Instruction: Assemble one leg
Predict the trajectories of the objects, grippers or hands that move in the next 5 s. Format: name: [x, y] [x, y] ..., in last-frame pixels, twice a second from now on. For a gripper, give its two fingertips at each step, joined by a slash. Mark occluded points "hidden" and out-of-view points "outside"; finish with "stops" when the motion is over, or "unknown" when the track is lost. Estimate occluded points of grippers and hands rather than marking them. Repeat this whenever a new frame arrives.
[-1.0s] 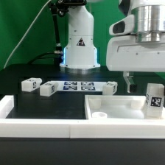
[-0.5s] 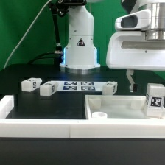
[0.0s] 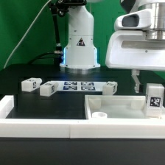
gripper: [142, 92]/outside [146, 93]/[161, 94] [144, 93]/[153, 95] [146, 92]/[150, 95] [148, 92]/[151, 95] [143, 90]/[162, 94] [140, 91]/outside [140, 93]/outside [147, 94]/[162, 96] [146, 94]/[160, 96] [147, 94]/[155, 96]

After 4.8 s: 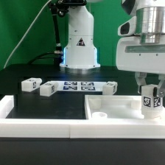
white table leg with markers: [152, 102] [152, 103] [153, 103] [153, 103] [153, 103] [153, 103] [151, 103] [150, 102] [149, 102] [148, 103] [147, 103]
white square tabletop: [122, 111] [122, 111] [122, 111] [122, 111] [122, 111] [122, 111] [121, 111] [120, 110] [119, 110] [119, 110] [118, 110]
gripper: [146, 94]/[157, 96] [149, 94]/[152, 96] [153, 94]/[152, 97] [150, 92]/[158, 98] [141, 91]/outside [137, 92]/outside [141, 92]/[162, 95] [144, 92]/[158, 95] [145, 92]/[153, 95] [149, 92]/[150, 95] [147, 92]/[145, 95]

